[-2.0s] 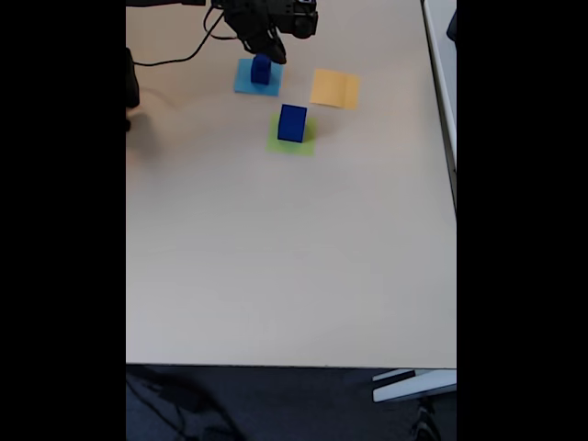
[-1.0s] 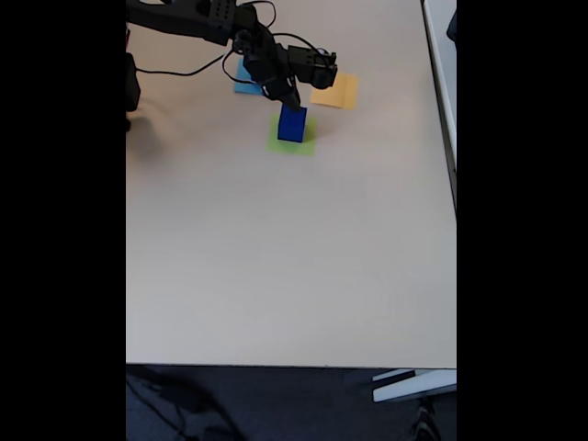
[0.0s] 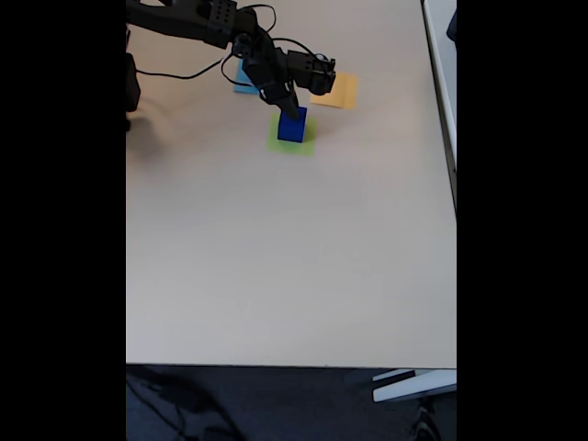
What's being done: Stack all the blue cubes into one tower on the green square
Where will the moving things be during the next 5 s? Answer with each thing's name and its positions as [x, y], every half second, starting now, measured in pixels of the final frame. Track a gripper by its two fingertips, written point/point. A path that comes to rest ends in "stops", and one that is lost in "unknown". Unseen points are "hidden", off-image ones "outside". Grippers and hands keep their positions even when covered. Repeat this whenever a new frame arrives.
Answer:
small blue cube: hidden hidden [262, 60] [262, 60] [262, 60] [262, 60] [262, 60] [266, 63] [276, 70] [298, 72] [322, 80]
gripper: [299, 108]/[299, 117] [302, 106]/[302, 118] [306, 53]/[307, 76] [278, 45]/[275, 69] [274, 44]/[272, 67] [270, 43]/[268, 66] [264, 55]/[263, 74] [264, 55]/[264, 64] [271, 64]/[271, 70] [300, 65]/[301, 71] [323, 77]/[324, 83]

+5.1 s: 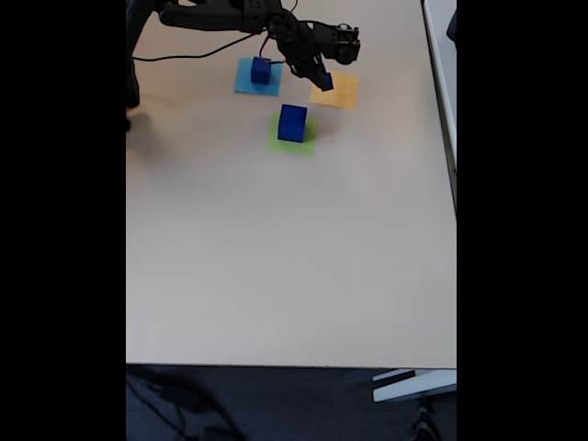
gripper: [328, 76]/[328, 83] [336, 72]/[336, 79] [325, 78]/[325, 85] [328, 78]/[328, 85] [333, 72]/[333, 78] [329, 79]/[329, 86] [330, 79]/[330, 89] [341, 69]/[342, 87] [345, 75]/[347, 92] [318, 96]/[319, 110] [306, 104]/[307, 117]

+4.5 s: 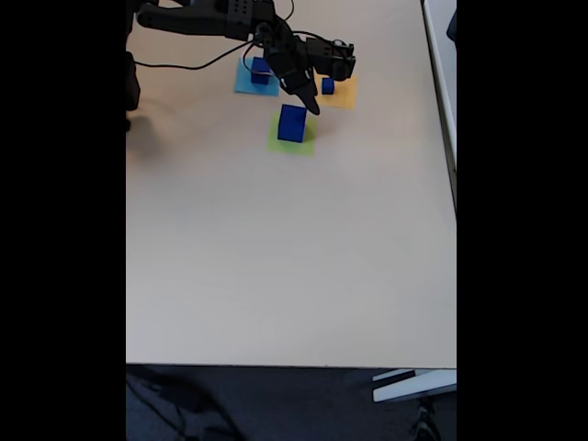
gripper: [318, 96]/[319, 110] [306, 104]/[307, 117] [301, 108]/[302, 118] [301, 107]/[301, 110] [313, 100]/[313, 102] [327, 75]/[327, 77] [335, 72]/[335, 74] stops

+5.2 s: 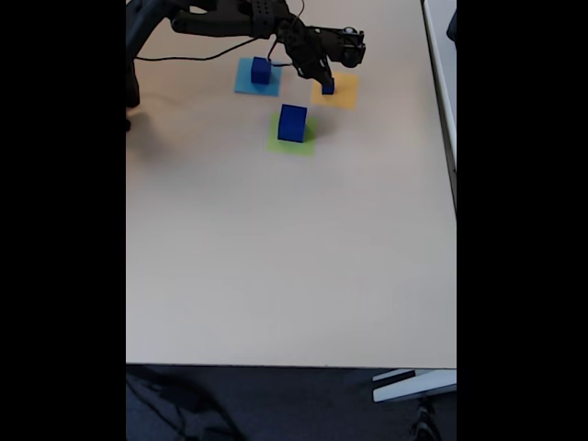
gripper: [333, 78]/[333, 80] [333, 78]/[333, 82] [334, 78]/[335, 88] [350, 62]/[354, 80] [332, 59]/[333, 80] [319, 51]/[318, 84] [283, 51]/[272, 63] [300, 38]/[293, 57] [301, 27]/[293, 70] [279, 51]/[274, 88] [278, 51]/[276, 86]

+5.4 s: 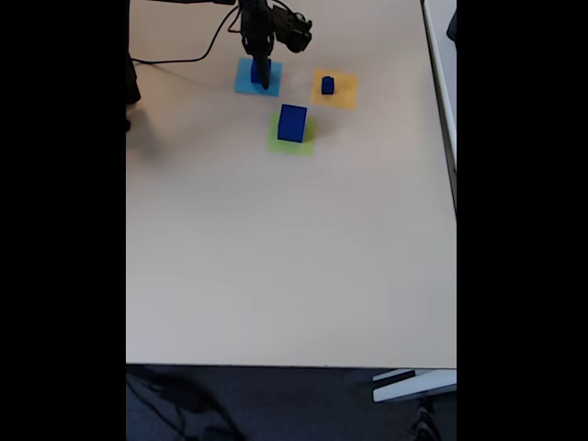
medium blue cube: [261, 71] [261, 71] [262, 67] [278, 70] [294, 73] [296, 84] [294, 97] [294, 104] stops
gripper: [271, 57]/[269, 90] [266, 63]/[264, 87] [267, 62]/[267, 73] [282, 49]/[282, 60] [298, 63]/[298, 75] [306, 84]/[306, 96] [300, 95]/[299, 107] [299, 98]/[298, 110] stops

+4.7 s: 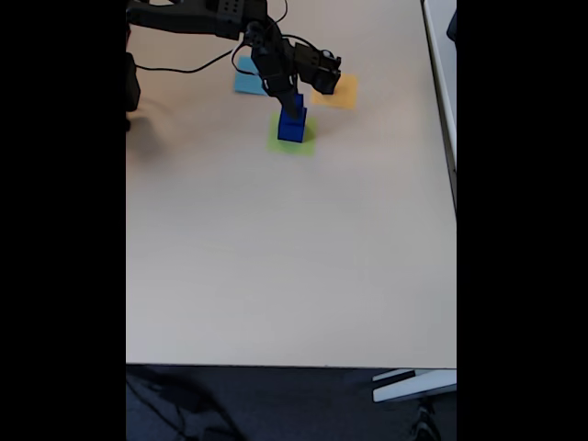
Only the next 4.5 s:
gripper: [299, 102]/[297, 113] [298, 102]/[297, 114] [300, 101]/[299, 115] [300, 99]/[299, 115] [300, 99]/[299, 112] [300, 102]/[299, 115] [300, 102]/[298, 115] [300, 102]/[296, 118] [300, 102]/[297, 127] [350, 59]/[352, 84]

